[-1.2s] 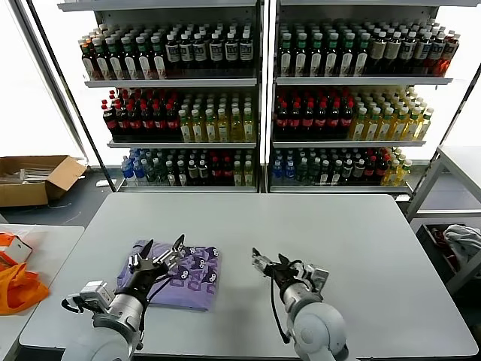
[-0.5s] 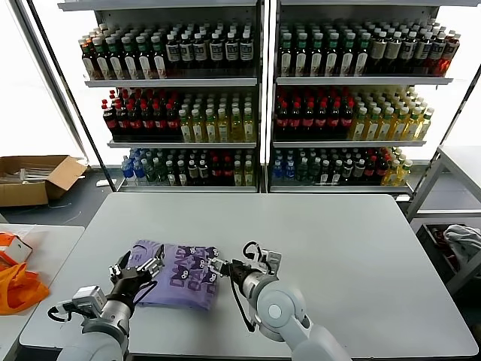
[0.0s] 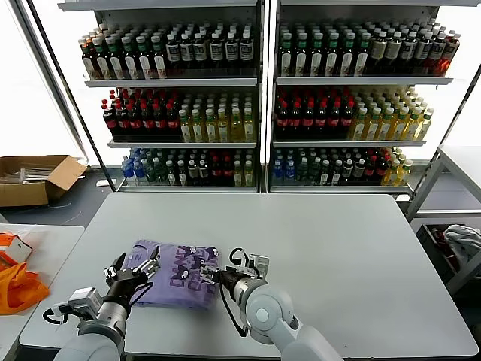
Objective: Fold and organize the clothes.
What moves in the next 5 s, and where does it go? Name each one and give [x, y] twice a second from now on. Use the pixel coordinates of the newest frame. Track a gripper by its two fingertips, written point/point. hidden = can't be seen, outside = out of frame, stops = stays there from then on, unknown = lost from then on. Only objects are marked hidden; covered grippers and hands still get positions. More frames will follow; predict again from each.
folded purple printed T-shirt: [170, 275] [170, 275] [170, 275] [175, 275] [213, 265] [246, 258] [256, 257] stops
robot's left gripper: [125, 254]/[157, 247] [126, 256]/[157, 249] [125, 257]/[157, 249] [126, 258]/[158, 251] [132, 256]/[163, 249] [138, 255]/[169, 249] stops
robot's right gripper: [226, 269]/[200, 266] [220, 270]/[197, 269] [215, 270]/[204, 270] [218, 272]/[217, 272] [250, 259]/[248, 259] [291, 255]/[289, 255] [301, 246]/[289, 247] [288, 259]/[261, 267] [286, 269]/[258, 278] [288, 275]/[260, 281] [302, 253]/[272, 259]

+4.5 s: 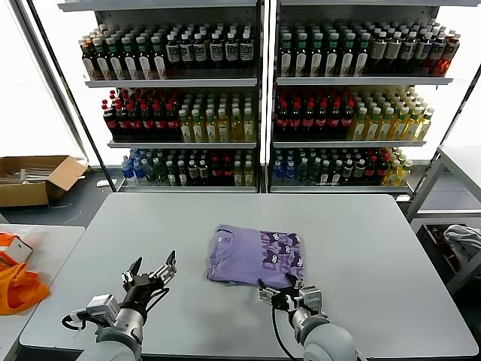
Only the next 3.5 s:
robot's left gripper: [141, 259]/[172, 252] [140, 256]/[171, 250] [127, 240]/[162, 239] [138, 232]/[171, 234] [140, 224]/[172, 225] [138, 227]/[170, 227] [139, 231]/[172, 231] [138, 233]/[171, 232]
robot's right gripper: [288, 275]/[260, 281] [302, 253]/[272, 259] [354, 214]/[322, 221] [374, 198]/[342, 208] [381, 175]/[351, 186] [393, 179]/[361, 184] [391, 187]/[359, 190] [386, 192]/[354, 195]

